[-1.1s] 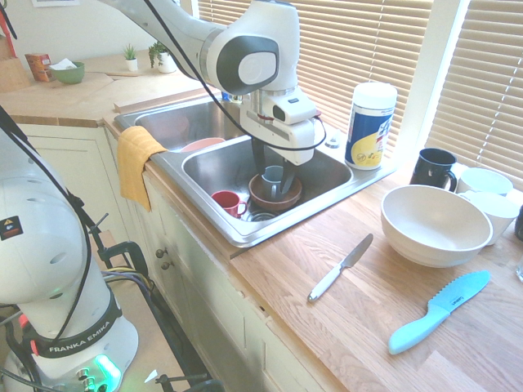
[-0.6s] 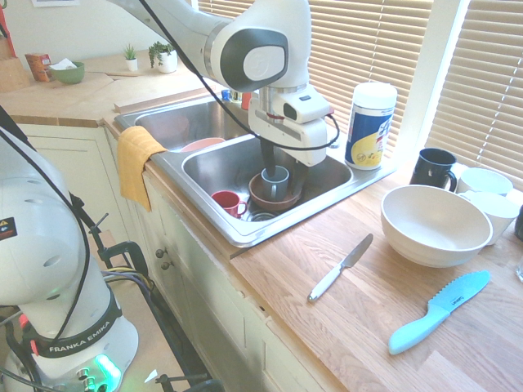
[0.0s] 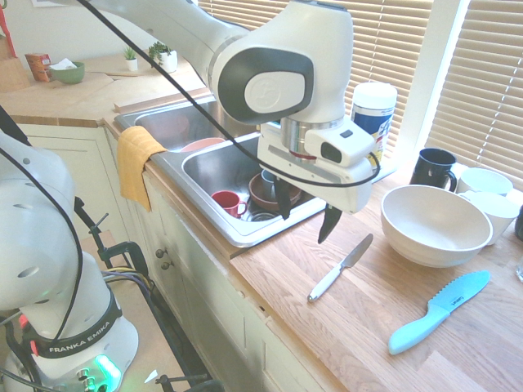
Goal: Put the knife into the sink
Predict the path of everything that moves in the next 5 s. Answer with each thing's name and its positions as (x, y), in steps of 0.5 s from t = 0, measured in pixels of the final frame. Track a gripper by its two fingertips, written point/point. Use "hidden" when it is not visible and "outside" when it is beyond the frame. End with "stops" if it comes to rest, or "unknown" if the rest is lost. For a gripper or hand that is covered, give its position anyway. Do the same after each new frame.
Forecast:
table knife with white handle: (342, 266) (342, 266) (342, 266) (342, 266) (344, 268) (347, 263) (334, 237) (306, 193) (286, 174) (280, 191) (274, 207)
gripper: (323, 241)/(290, 220) (332, 272)/(299, 247) (343, 290)/(310, 264) (350, 300)/(317, 272) (345, 296)/(322, 277) (338, 291)/(331, 285) (326, 255)/(323, 253) (283, 183)/(282, 182) (264, 181)/(263, 180) (255, 201)/(254, 200) (260, 219)/(259, 218)

